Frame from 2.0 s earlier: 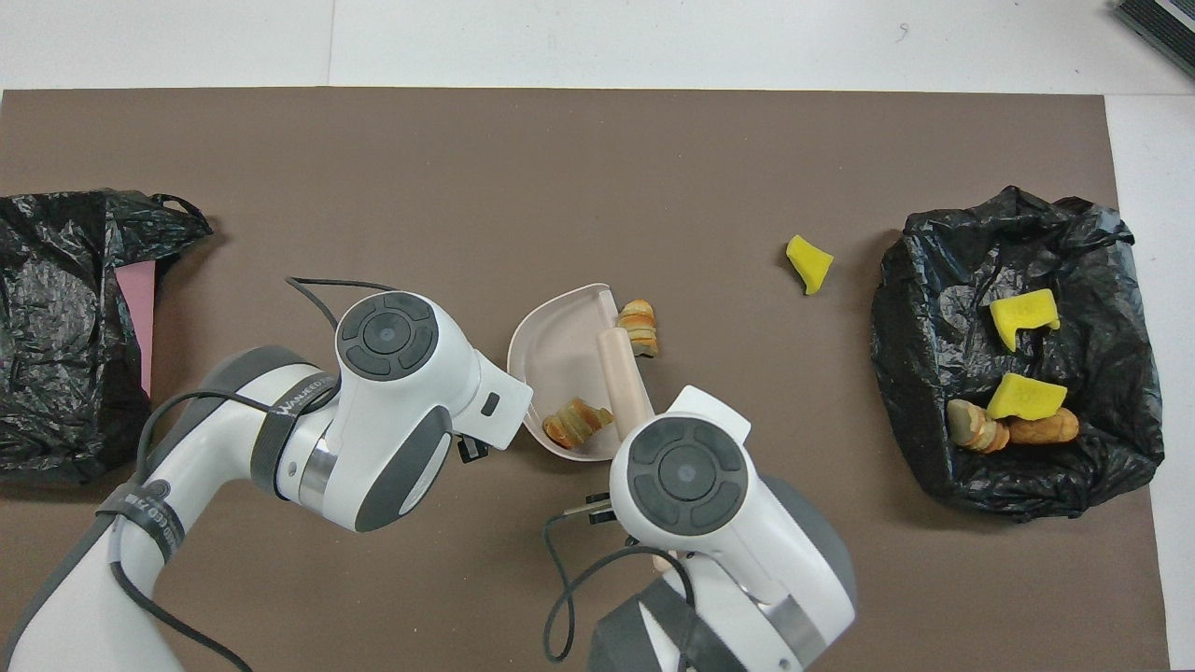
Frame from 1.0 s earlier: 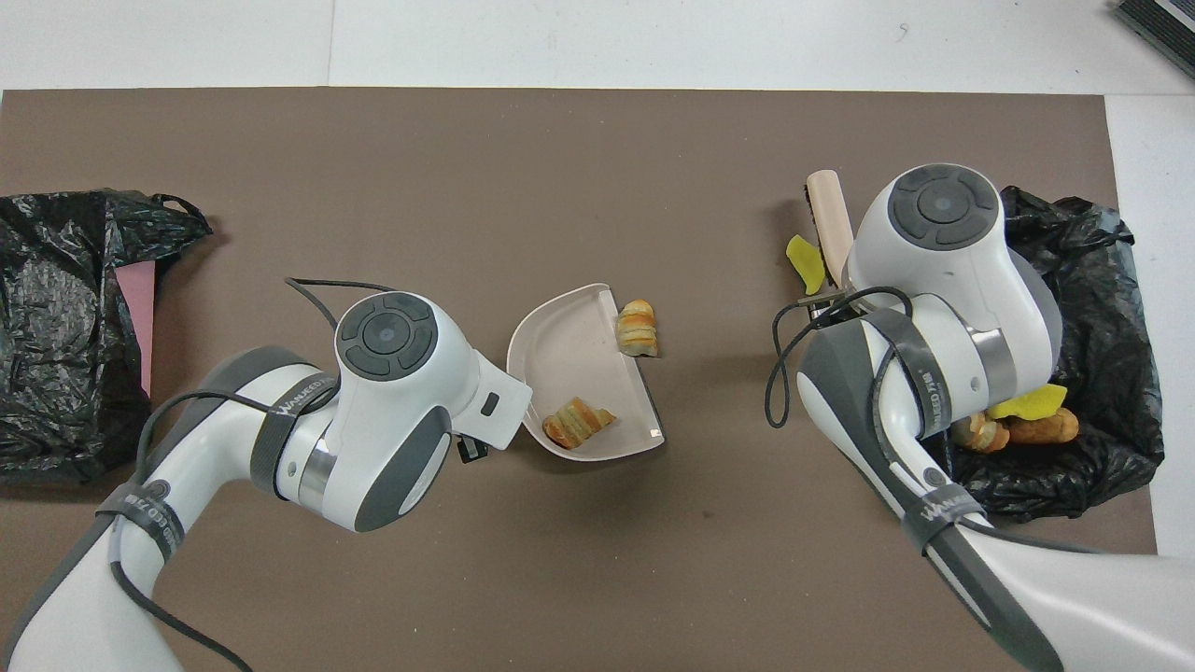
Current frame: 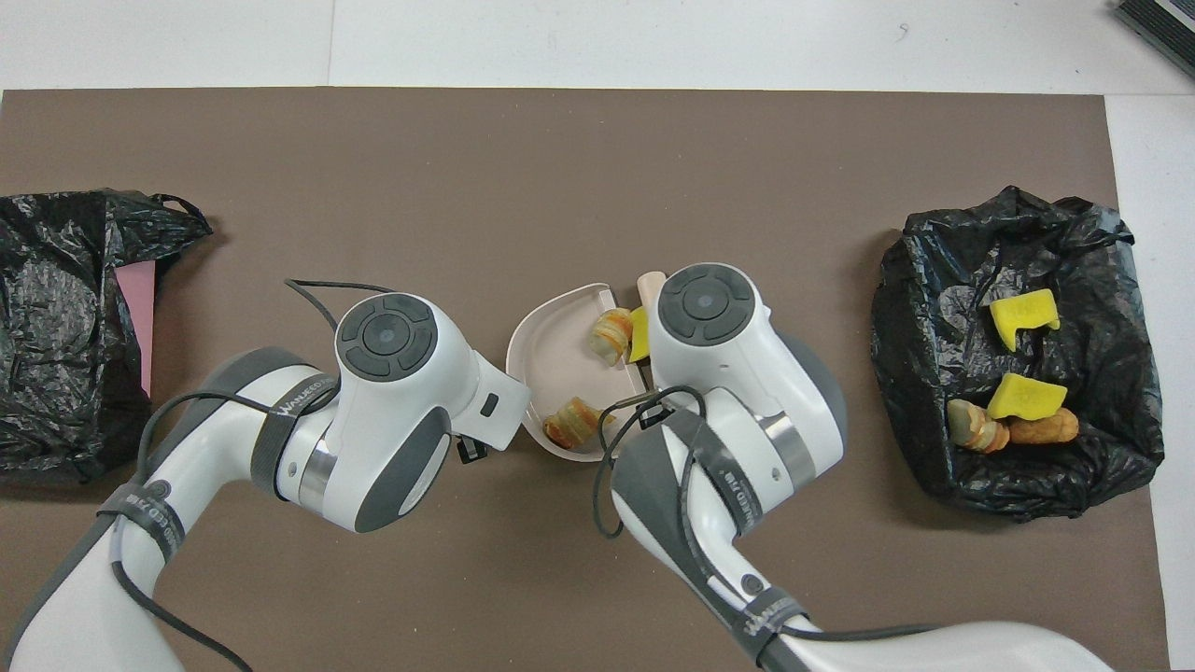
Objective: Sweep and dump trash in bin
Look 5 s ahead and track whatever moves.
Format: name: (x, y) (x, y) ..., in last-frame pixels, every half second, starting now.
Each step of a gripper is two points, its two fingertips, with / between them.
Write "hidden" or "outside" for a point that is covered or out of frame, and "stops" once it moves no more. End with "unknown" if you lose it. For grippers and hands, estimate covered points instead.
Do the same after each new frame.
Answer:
beige dustpan: (564, 379) (558, 379) (500, 345) (418, 314) (265, 300) (100, 322) (40, 331) (0, 336) hidden hidden (0, 320)
beige hand brush: (672, 385) (663, 410) (627, 449) (588, 502) (553, 576) (566, 571) stops
yellow sponge piece: (640, 334) (600, 352) (544, 320) (467, 291) (321, 280) (169, 301) (77, 308) (17, 311) (79, 306) stops
small striped pastry: (611, 336) (565, 358) (509, 324) (433, 292) (285, 277) (131, 298) hidden hidden (44, 299) (52, 300) (56, 301)
striped croissant: (577, 422) (573, 424) (516, 390) (436, 360) (285, 351) (131, 375) (56, 382) (4, 382) (24, 366) stops
robot's left gripper: (472, 423)/(465, 401) (467, 419)/(461, 396) (416, 386)/(412, 363) (321, 338)/(318, 314) (147, 320)/(147, 294) outside outside outside outside outside outside
robot's right gripper: (683, 439)/(664, 445) (700, 459)/(680, 465) (662, 485)/(641, 487) (595, 568)/(573, 569) (568, 637)/(547, 639) (586, 627)/(552, 630) (612, 527)/(535, 521) (729, 371)/(652, 352) (927, 306)/(836, 291) (1055, 306)/(953, 285) (1055, 322)/(949, 303)

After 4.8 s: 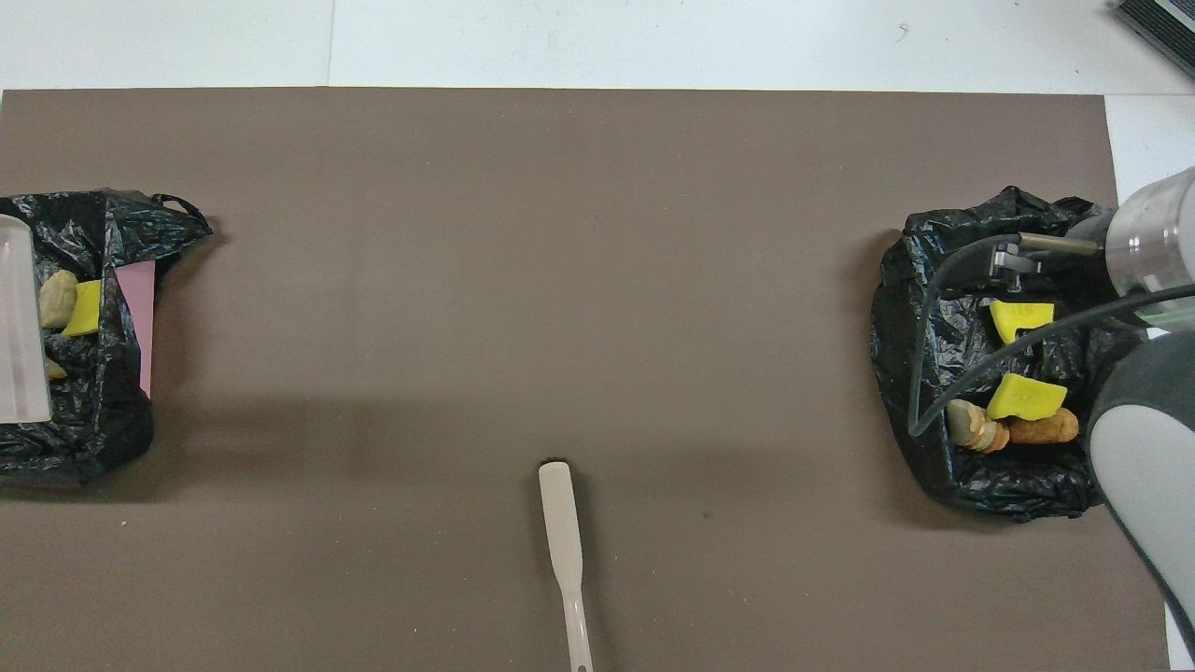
beige dustpan: (0, 321) (0, 319) hidden (7, 324) (133, 317) (302, 313) (422, 310) (560, 317) (580, 323) stops
robot's left gripper: outside outside outside outside (4, 382)/outside (256, 392)/(233, 377) (433, 379)/(409, 371) (552, 391)/(529, 389) (605, 397)/(560, 398) (520, 323)/(450, 336) (378, 252)/(304, 257)
robot's right gripper: (1053, 306)/(948, 287) (1055, 331)/(949, 312) (1066, 329)/(960, 313) stops

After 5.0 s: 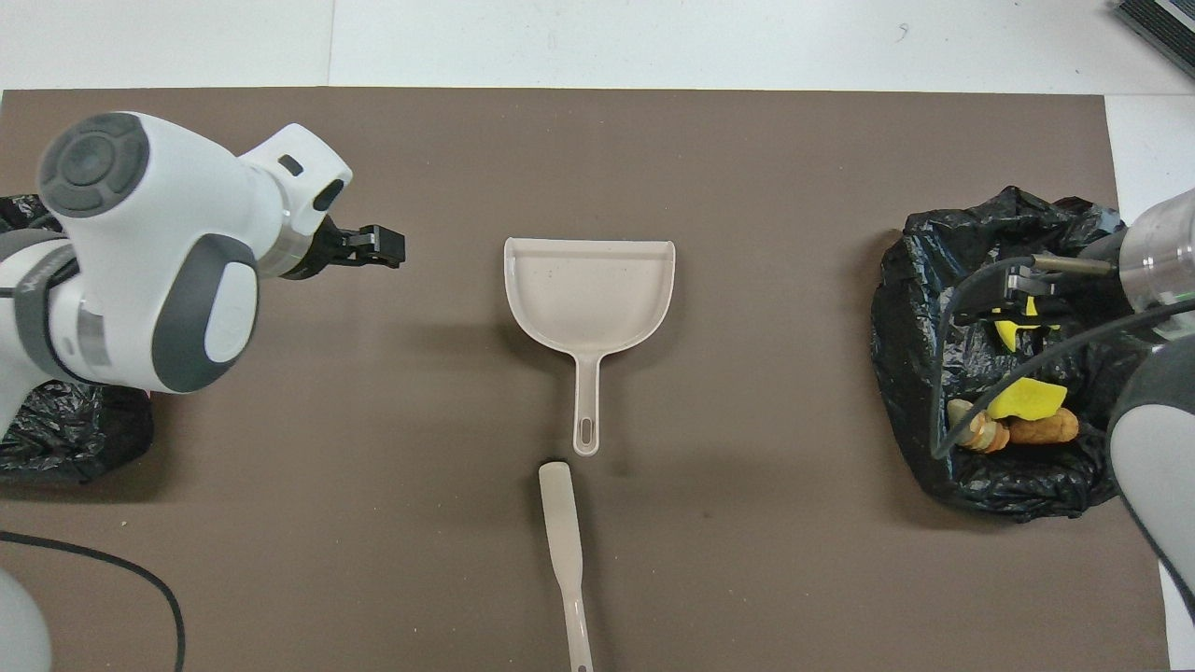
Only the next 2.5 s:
robot's left gripper: (370, 250)/(295, 254) (210, 247)/(121, 241) (104, 290)/(4, 291) (69, 350)/outside stops

